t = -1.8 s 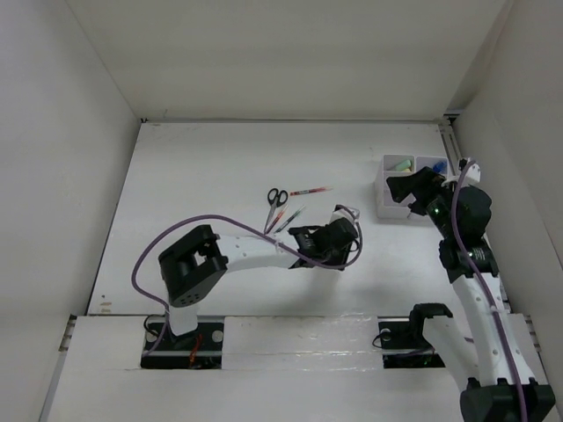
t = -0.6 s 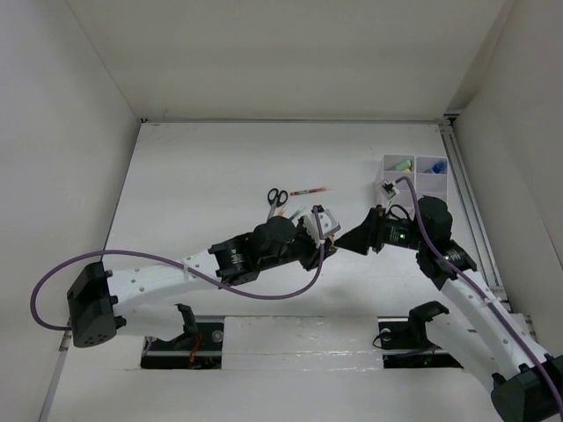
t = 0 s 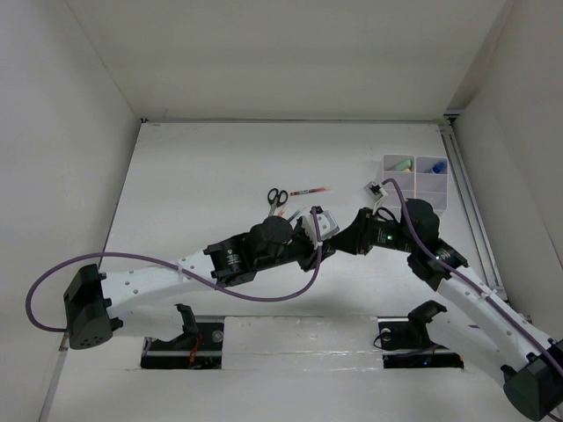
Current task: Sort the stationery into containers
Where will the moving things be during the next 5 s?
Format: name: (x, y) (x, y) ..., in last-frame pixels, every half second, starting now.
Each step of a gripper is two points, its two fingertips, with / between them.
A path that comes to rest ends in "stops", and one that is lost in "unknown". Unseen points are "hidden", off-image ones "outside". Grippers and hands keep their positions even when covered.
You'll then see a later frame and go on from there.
small yellow eraser: hidden hidden hidden (345, 219) hidden hidden (435, 178) (433, 180) stops
robot's left gripper: (329, 240)/(334, 248) (328, 239)/(333, 247) (317, 222)/(339, 252) (311, 221)/(336, 250) (265, 217)/(300, 223) (269, 228)/(302, 233) (264, 230)/(298, 233) (262, 229)/(296, 234) (263, 230)/(297, 234) stops
robot's right gripper: (325, 243)/(327, 241) (325, 241)/(326, 241) (327, 241)/(328, 240) (343, 212)/(345, 213) (401, 176)/(404, 178) (445, 178)/(447, 180) (439, 175)/(441, 177) (438, 175)/(440, 177) (438, 174)/(440, 177) (436, 176)/(438, 179) (434, 178)/(436, 181)

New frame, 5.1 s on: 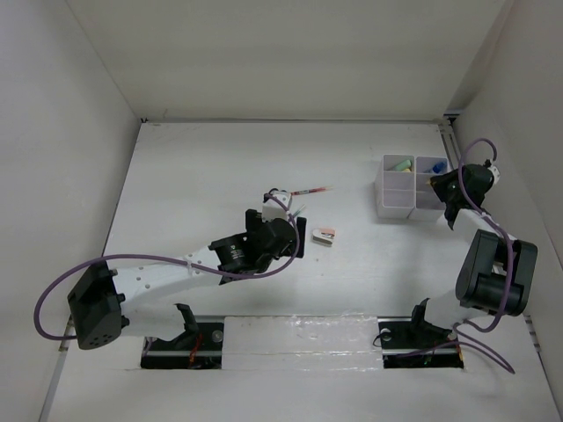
green pen: (290, 220) (290, 220) (290, 220) hidden hidden hidden hidden hidden (289, 222) (296, 222) (294, 236)
robot's left gripper: (267, 231)/(301, 237) (267, 231)/(300, 238) (256, 219)/(289, 221) (283, 212)/(309, 223) (284, 214)/(307, 225) (284, 216)/(304, 226) (284, 221)/(300, 227) (286, 222)/(296, 225) (288, 225)/(294, 226) (295, 224)/(297, 225) (293, 236)/(295, 237)
robot's right gripper: (434, 177)/(436, 181) (430, 176)/(436, 184) (418, 157)/(429, 168) (382, 169)/(396, 176) (370, 183)/(384, 185) (361, 188)/(375, 190) (358, 190)/(373, 191) (354, 193)/(368, 193) (355, 192)/(369, 191) (358, 191)/(372, 190) (352, 187)/(367, 190)

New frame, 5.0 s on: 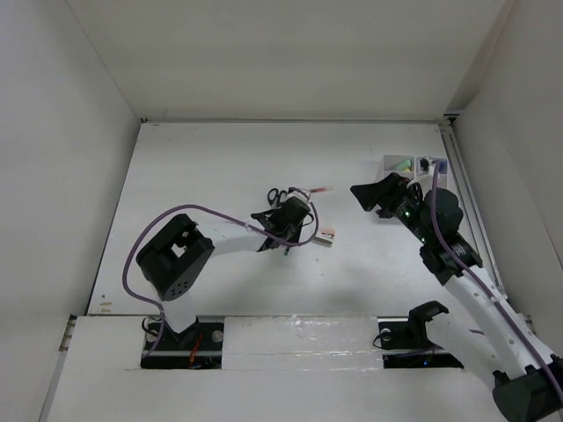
green pen: (294, 236) hidden (309, 207) hidden hidden (386, 159) (404, 163) (406, 174) (402, 186) hidden hidden
robot's left gripper: (293, 236)/(295, 237) (302, 227)/(304, 227) (306, 215)/(308, 216) (307, 212)/(309, 213) (288, 204)/(320, 215) (262, 210)/(296, 213) (259, 213)/(293, 214) (260, 214)/(293, 216) (259, 213)/(293, 215) (240, 221)/(272, 216) (253, 229)/(283, 229)
robot's right gripper: (351, 187)/(367, 190) (332, 190)/(345, 196) (313, 198)/(323, 203) (306, 201)/(308, 203) (315, 189)/(316, 190) (396, 141)/(398, 142) (418, 148)/(420, 150) (416, 157)/(419, 159) (406, 153)/(421, 163) (371, 145)/(392, 152) (347, 167)/(368, 166)

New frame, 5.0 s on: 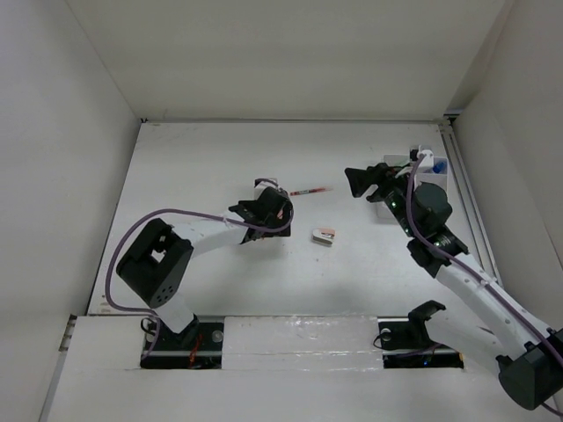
red-orange pen: (274, 223) (276, 224) (281, 225) (291, 226) (296, 226) (296, 235) (301, 197) (307, 197) (310, 195) (361, 175) (400, 160)
robot's left gripper: (254, 228)/(283, 229) (267, 230)/(290, 232) (271, 231)/(290, 232) (284, 238)/(303, 239) (289, 231)/(294, 231) (293, 240)/(295, 240) (298, 212)/(300, 212) (302, 215)/(304, 216) (281, 214)/(313, 225) (258, 219)/(292, 223) (260, 221)/(294, 225)
robot's right gripper: (347, 168)/(368, 167) (347, 172)/(369, 170) (347, 173)/(368, 171) (346, 174)/(367, 172) (347, 174)/(368, 172) (346, 175)/(366, 176) (315, 195)/(329, 195) (300, 199)/(308, 199) (305, 188)/(306, 188) (389, 149)/(391, 149) (412, 144)/(414, 145)

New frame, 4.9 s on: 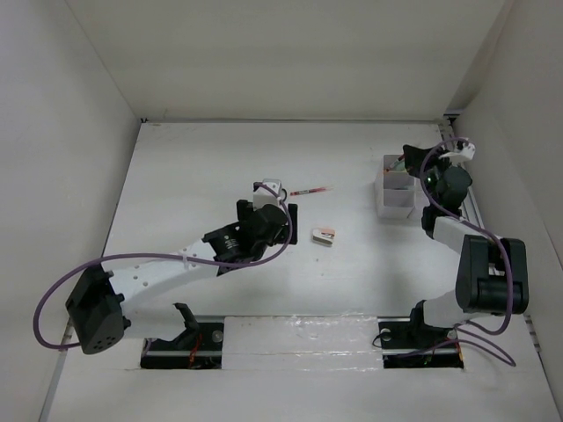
red-orange pen: (400, 158) (401, 168) (401, 177) (394, 186) hidden hidden (394, 186) stops
robot's left gripper: (259, 221)/(293, 225) (262, 221)/(296, 226) (263, 221)/(296, 226) (263, 221)/(296, 226) (279, 197)/(311, 194) (306, 184)/(337, 181) (290, 179)/(314, 196) (292, 183)/(310, 203) (300, 190)/(312, 204) (300, 192)/(307, 201) (305, 194)/(306, 195)
robot's right gripper: (407, 145)/(409, 146) (412, 150)/(414, 151) (406, 152)/(413, 156) (398, 150)/(416, 160) (377, 145)/(401, 151) (376, 172)/(399, 174) (377, 192)/(399, 187) (381, 211)/(400, 200) (379, 210)/(398, 201) (381, 209)/(400, 199) (386, 212)/(405, 201)

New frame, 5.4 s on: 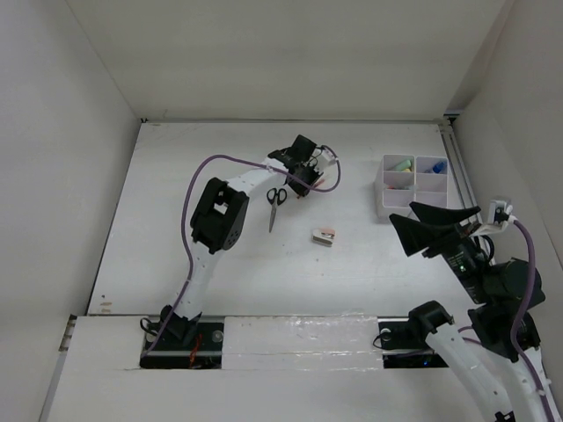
red pen with clear cap: (312, 187) (319, 182) (339, 183) (346, 177) (378, 164) (405, 160) (412, 164) (408, 170) (392, 184) (392, 184) hidden
robot's left gripper: (306, 193)/(307, 194) (324, 162)/(325, 163) (336, 196)/(337, 197) (335, 192)/(337, 194) (298, 185)/(330, 198) (262, 209)/(296, 215) (266, 211)/(299, 219) (265, 209)/(298, 217) (265, 209)/(298, 216) (277, 220)/(308, 217) (303, 233)/(330, 217)
robot's right gripper: (393, 211)/(412, 201) (378, 179)/(399, 182) (340, 163)/(355, 165) (343, 162)/(343, 162) (375, 143)/(378, 144) (416, 139)/(418, 141) (421, 146)/(424, 148) (419, 151)/(425, 155) (403, 147)/(423, 158) (383, 138)/(410, 147) (387, 168)/(415, 175)

